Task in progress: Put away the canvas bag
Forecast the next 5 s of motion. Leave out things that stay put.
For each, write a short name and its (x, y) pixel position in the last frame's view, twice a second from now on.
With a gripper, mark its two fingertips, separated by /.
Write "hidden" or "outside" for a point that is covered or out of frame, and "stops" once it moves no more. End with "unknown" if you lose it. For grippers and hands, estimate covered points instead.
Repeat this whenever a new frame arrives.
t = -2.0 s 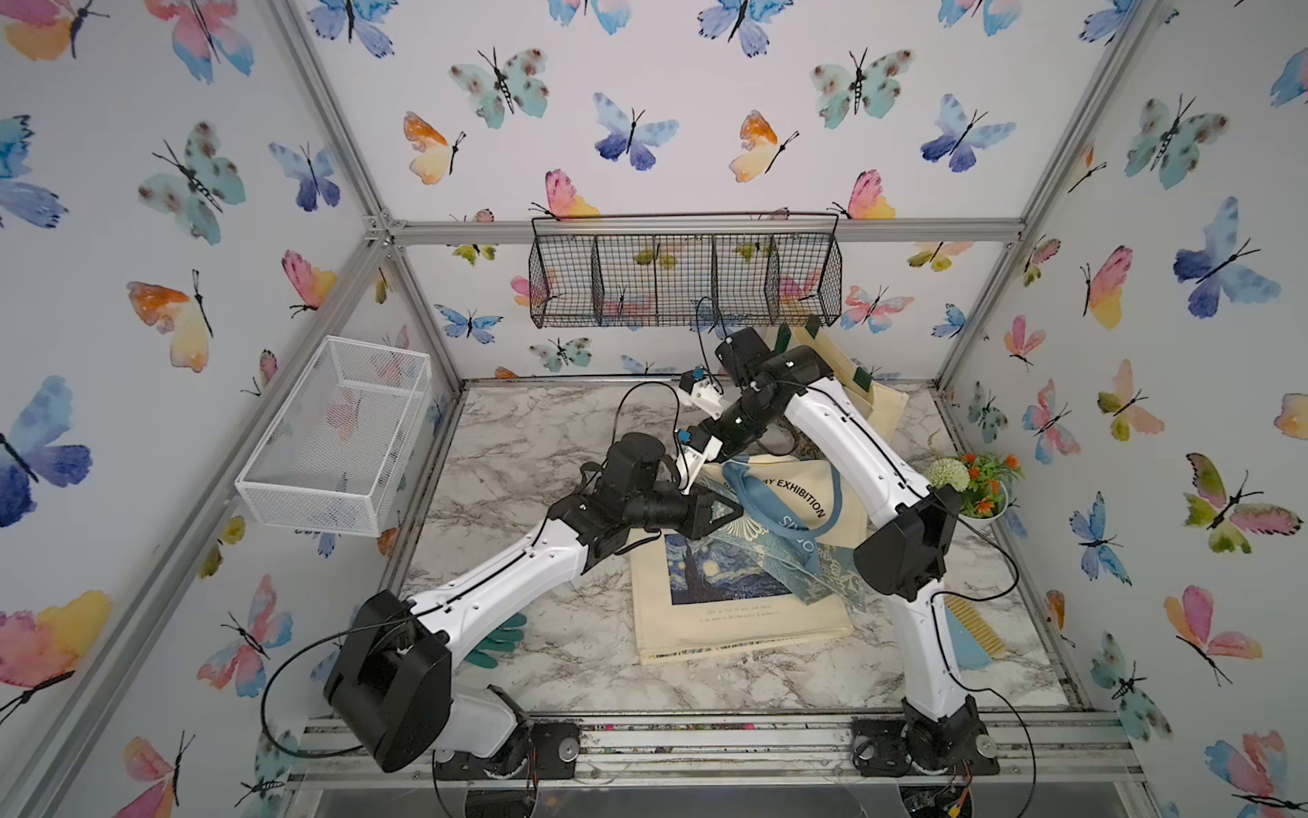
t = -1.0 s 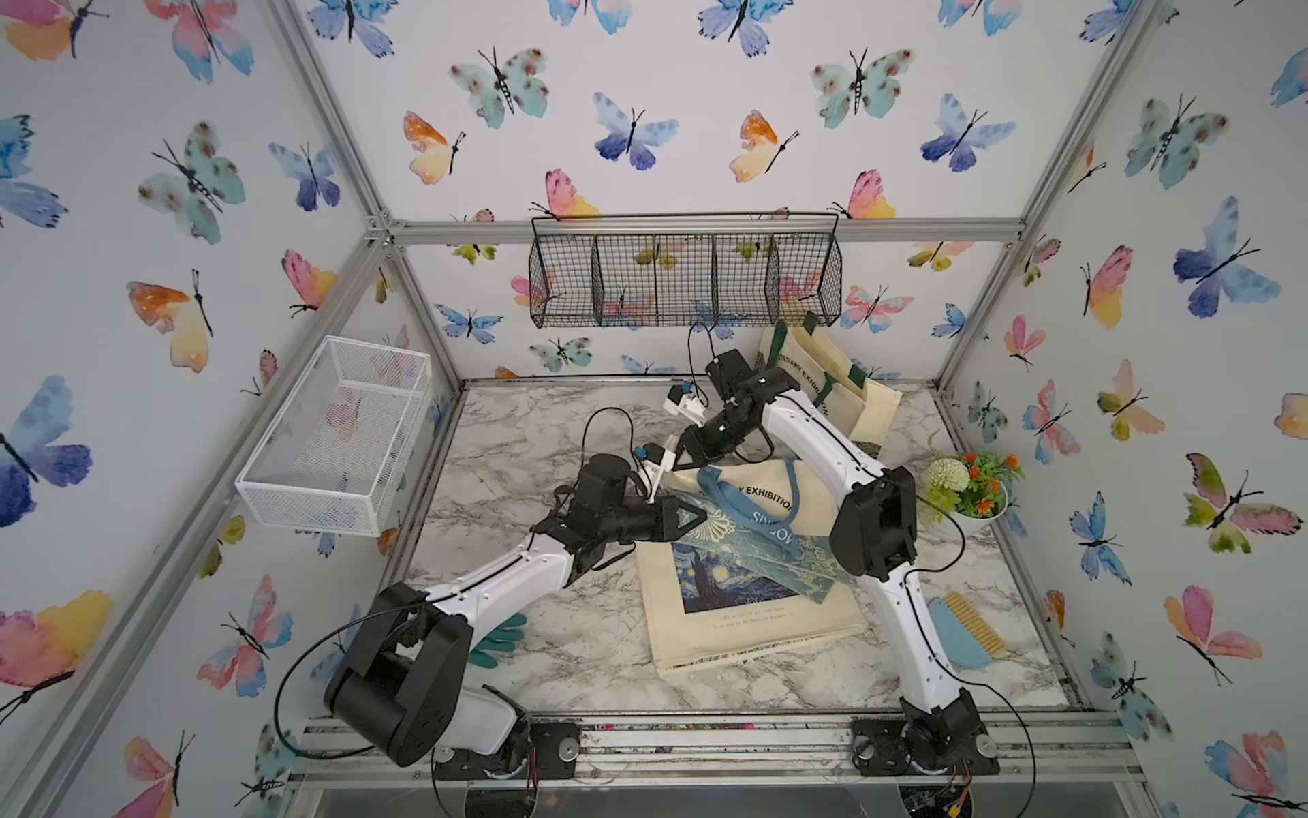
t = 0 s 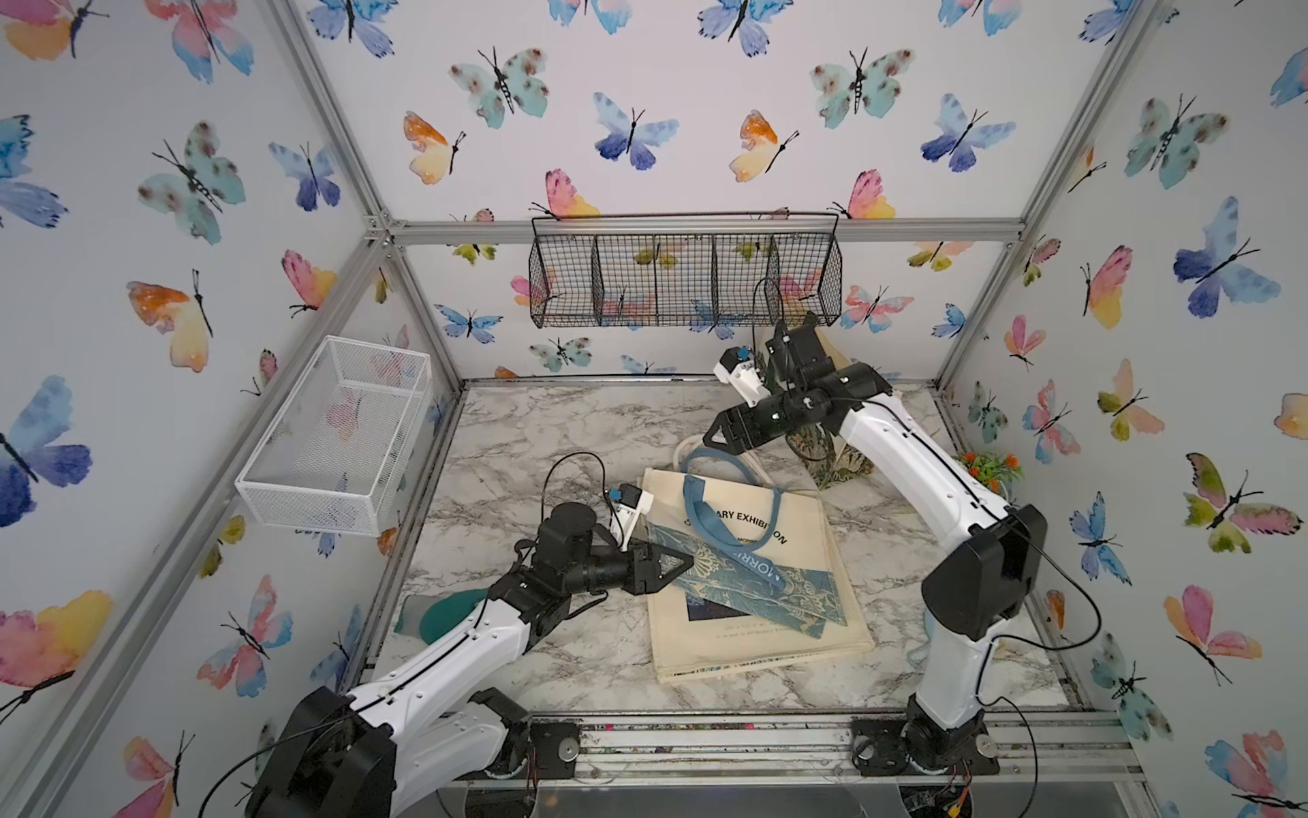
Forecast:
robot's left gripper: (680, 557)/(693, 562) (665, 599)/(683, 601) (652, 625)/(671, 625) (645, 637)/(664, 637) (644, 642)/(663, 641) (644, 643)/(663, 642) (644, 642)/(663, 641) (645, 643)/(663, 642) (645, 643)/(663, 643) (646, 639)/(665, 639) (653, 643)/(654, 643)
robot's right gripper: (705, 437)/(730, 426) (748, 527)/(775, 517) (761, 551)/(783, 550) (776, 567)/(776, 567) (771, 565)/(771, 565) (758, 534)/(758, 534) (745, 471)/(746, 471) (765, 563)/(765, 563) (753, 550)/(753, 550) (747, 419)/(747, 419) (805, 519)/(816, 521)

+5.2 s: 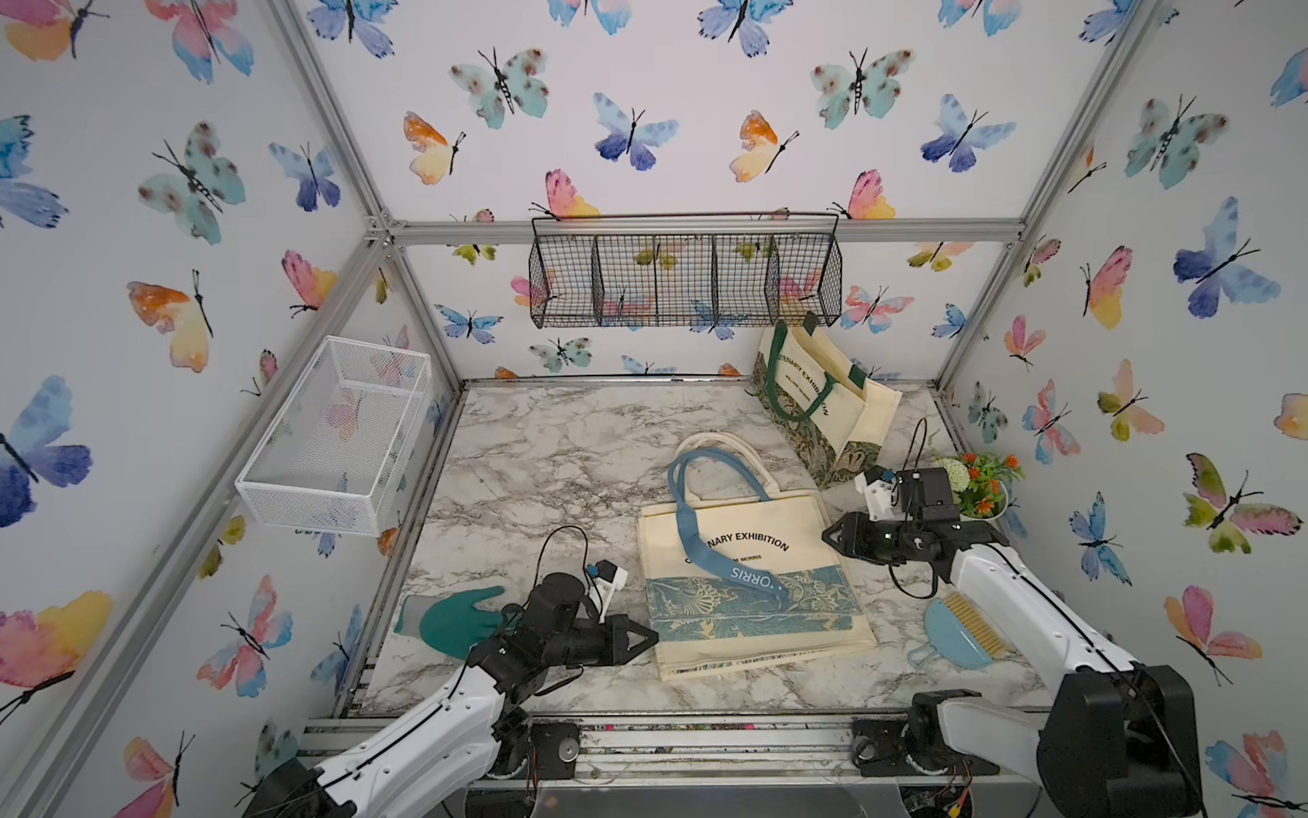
cream canvas tote with blue handles and blue band: (740, 562) (742, 560) (734, 558) (723, 558) (710, 563) stops
cream canvas tote with Starry Night print: (750, 577) (750, 575) (740, 572) (728, 569) (713, 566) stops
robot's left gripper: (655, 638)/(656, 638) (655, 641)/(662, 640) (656, 640)/(667, 638) (651, 634)/(664, 632) (646, 626)/(662, 624) (648, 651)/(662, 648) (628, 590)/(652, 583) (582, 545)/(596, 536) (592, 530)/(592, 530) (600, 542)/(600, 541) (606, 532)/(606, 531)
robot's right gripper: (823, 533)/(837, 537) (829, 557)/(851, 568) (823, 559)/(849, 573) (805, 561)/(822, 573) (792, 570)/(810, 583) stops

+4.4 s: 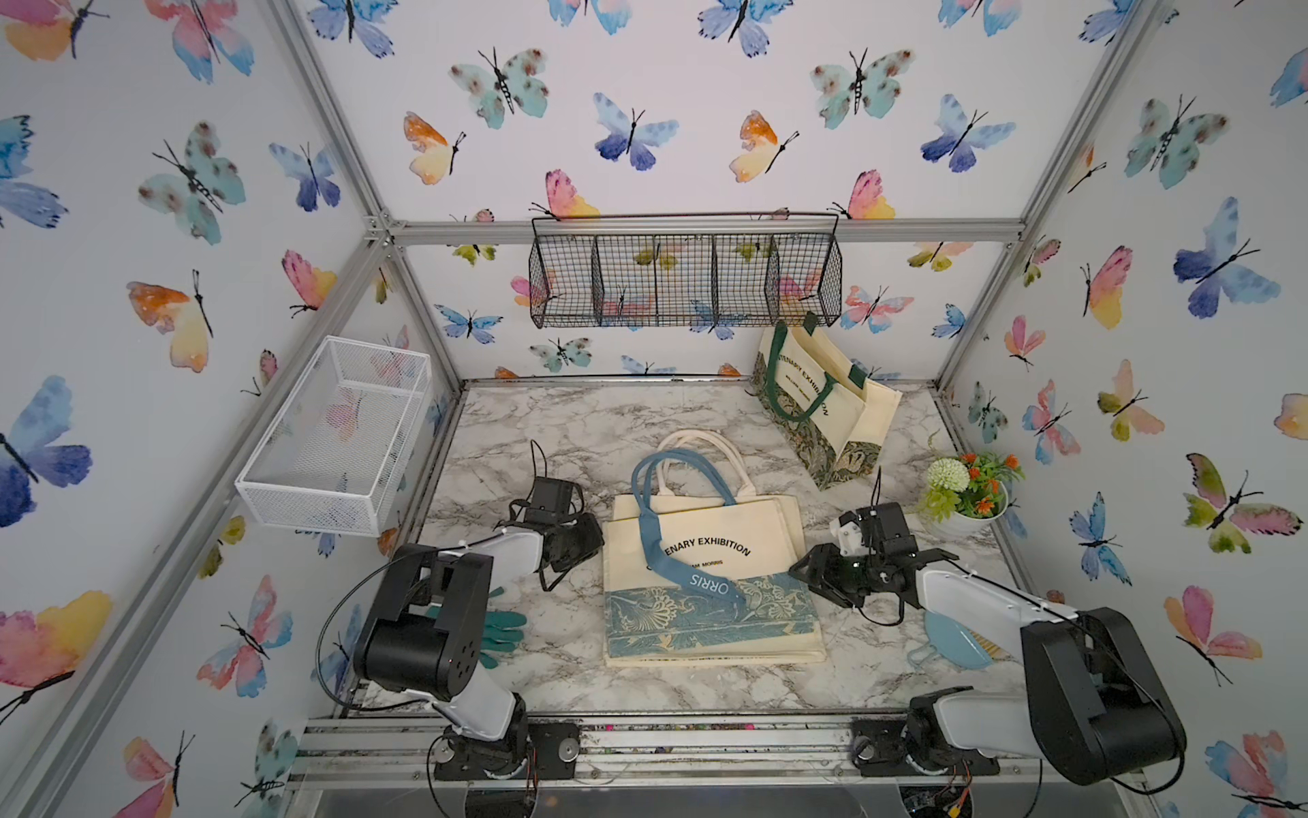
robot's left gripper: (599, 543)/(600, 542) (604, 534)/(605, 534) (618, 525)/(619, 525) (610, 523)/(611, 522) (610, 530)/(611, 529) (618, 520)/(618, 520) (623, 517)/(624, 517) (610, 497)/(617, 494) (703, 590)/(704, 590) (706, 601)/(706, 601) (694, 627)/(695, 627)
robot's right gripper: (789, 568)/(806, 582) (788, 568)/(806, 582) (788, 569)/(806, 582) (788, 569)/(806, 583) (788, 570)/(806, 584) (789, 572)/(806, 585) (789, 573)/(807, 586) (814, 525)/(835, 535) (748, 596)/(748, 596) (727, 602)/(727, 602) (735, 625)/(735, 625)

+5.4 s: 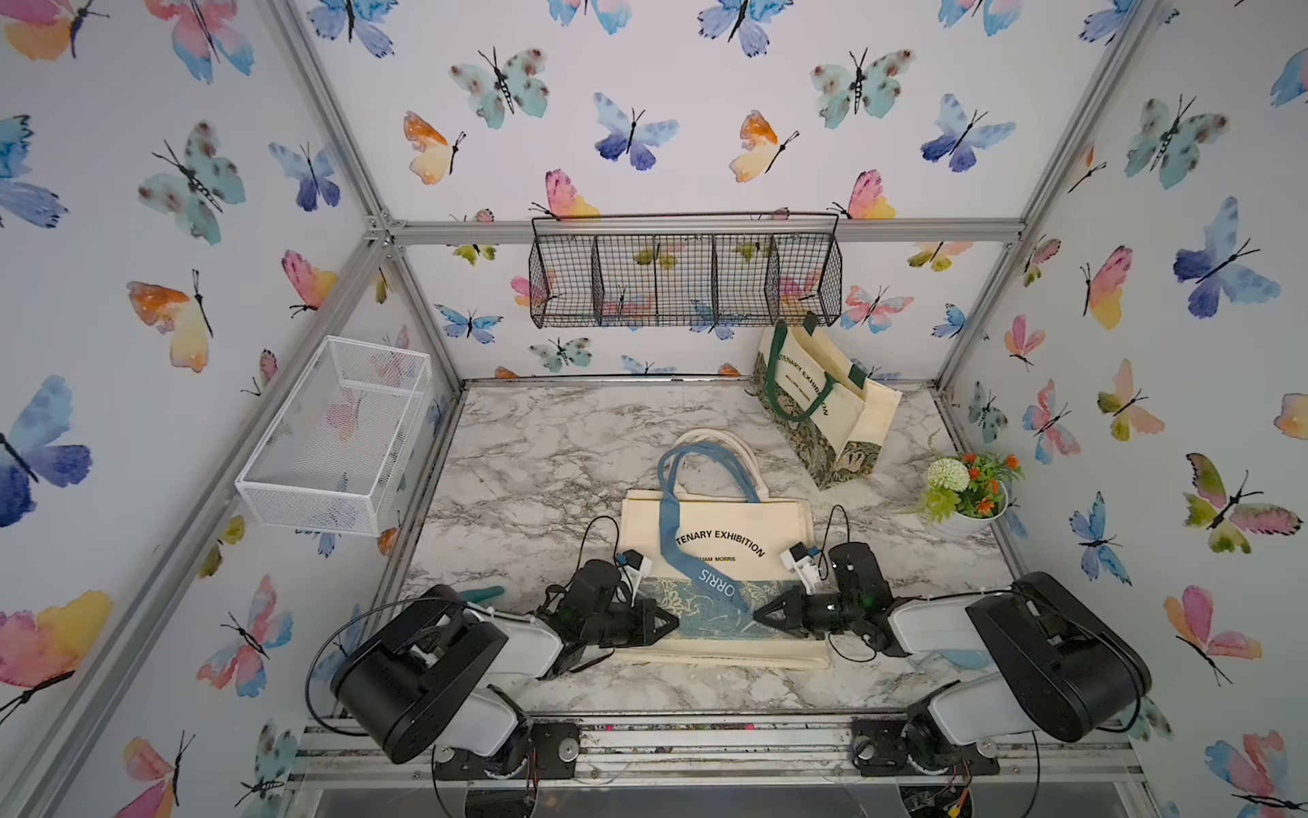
robot's left gripper: (674, 622)/(674, 622) (662, 568)/(663, 568) (688, 563)/(688, 563) (665, 580)/(666, 580) (651, 545)/(652, 545) (679, 520)/(680, 520) (650, 521)/(651, 521) (634, 520)/(635, 520) (608, 509)/(617, 504) (619, 507)/(625, 503) (626, 509)/(631, 505)
robot's right gripper: (756, 613)/(756, 613) (772, 567)/(772, 567) (747, 545)/(747, 545) (752, 571)/(752, 571) (754, 534)/(754, 534) (719, 514)/(719, 514) (757, 528)/(757, 528) (799, 531)/(799, 531) (803, 512)/(818, 517) (790, 528)/(805, 531) (788, 526)/(801, 530)

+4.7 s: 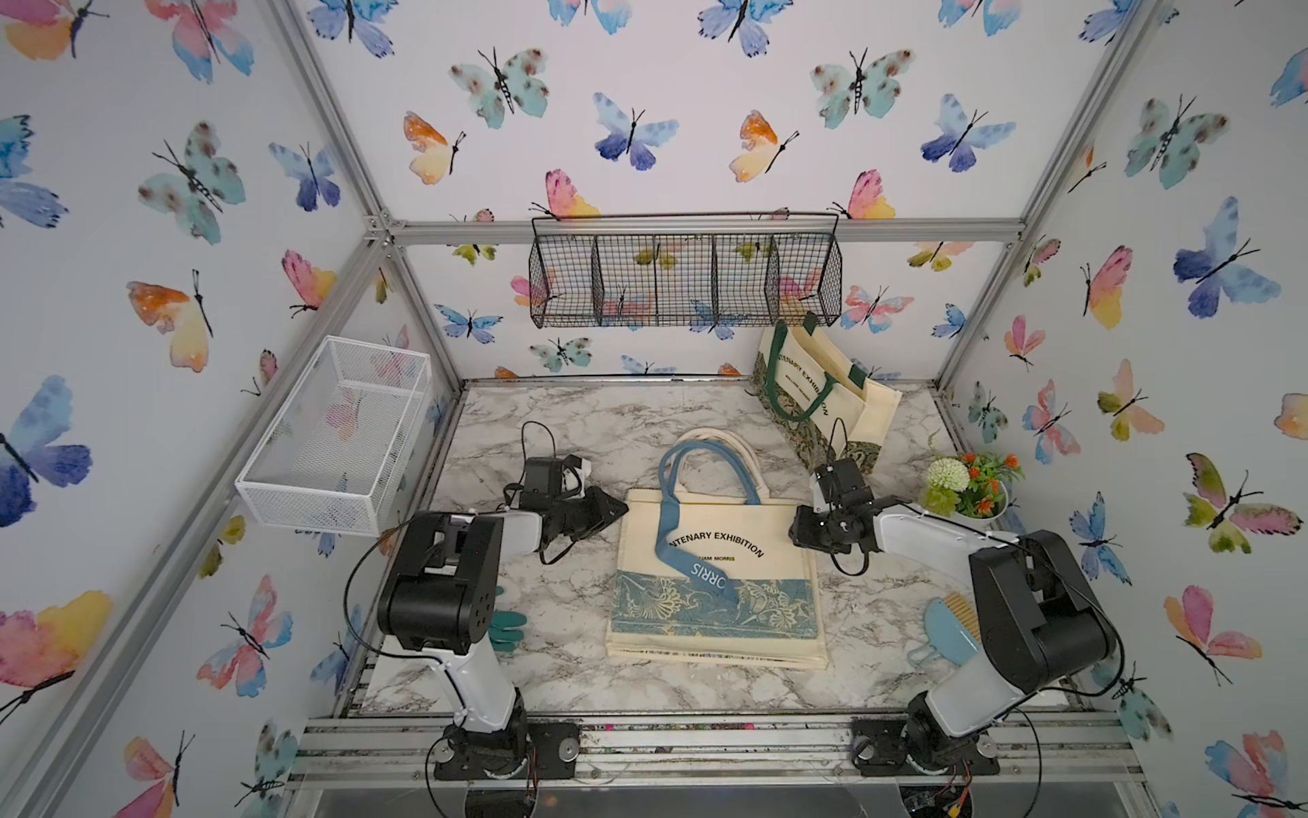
robot's left gripper: (622, 510)/(627, 507) (627, 510)/(632, 506) (620, 518)/(628, 513) (623, 517)/(628, 513) (624, 516)/(628, 512) (624, 516)/(628, 512) (628, 508)/(633, 504) (631, 507)/(636, 503) (634, 506)/(639, 502) (635, 507)/(639, 504) (647, 505)/(653, 504)

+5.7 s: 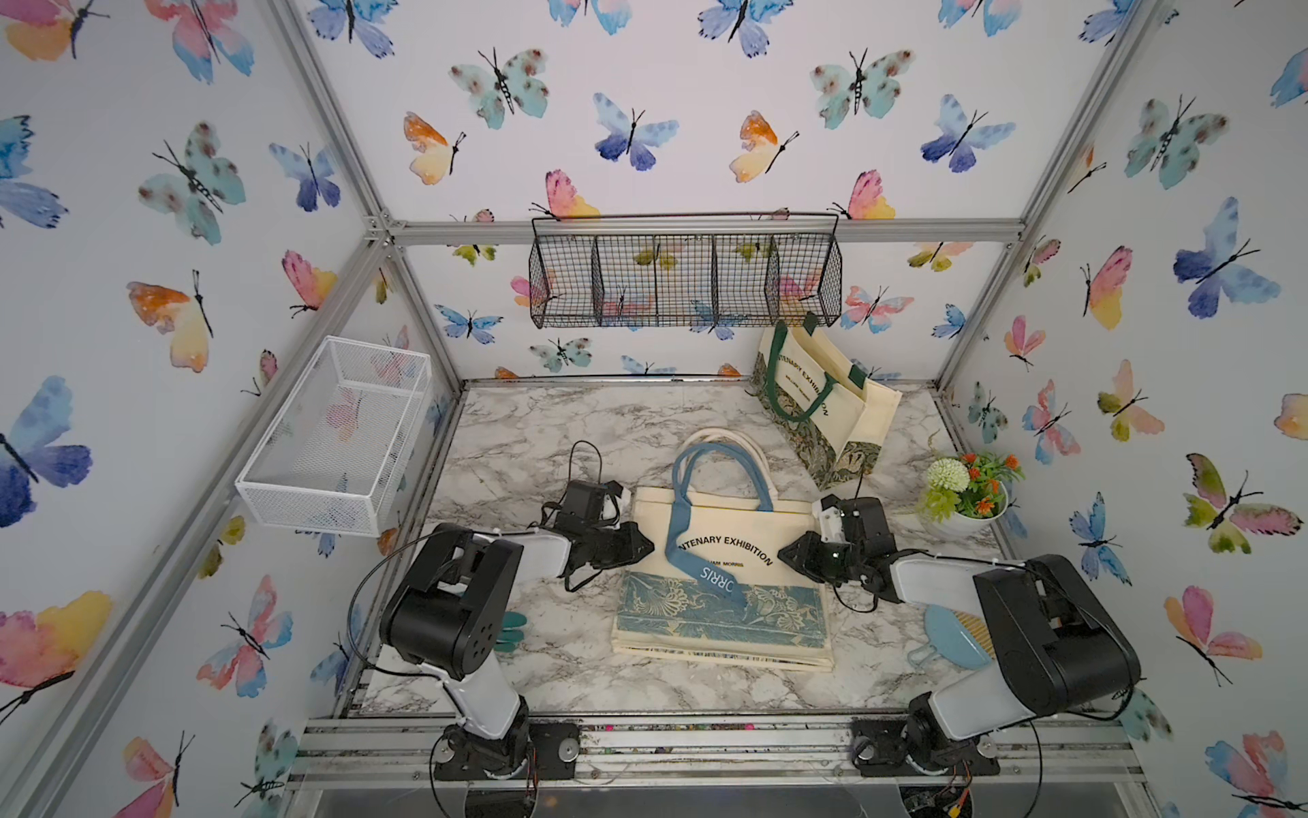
robot's left gripper: (648, 547)/(653, 546) (629, 548)/(635, 546) (615, 562)/(632, 558) (623, 560)/(639, 555) (620, 555)/(636, 550) (610, 556)/(626, 551) (594, 543)/(611, 539) (652, 589)/(658, 588) (652, 607)/(653, 607) (640, 608)/(641, 607) (642, 548)/(643, 548)
robot's right gripper: (780, 550)/(786, 553) (793, 546)/(807, 554) (802, 562)/(830, 572) (794, 557)/(818, 566) (789, 547)/(811, 556) (778, 541)/(799, 549) (784, 534)/(804, 540) (717, 576)/(726, 579) (717, 605)/(721, 607) (754, 581)/(771, 586) (774, 514)/(793, 517)

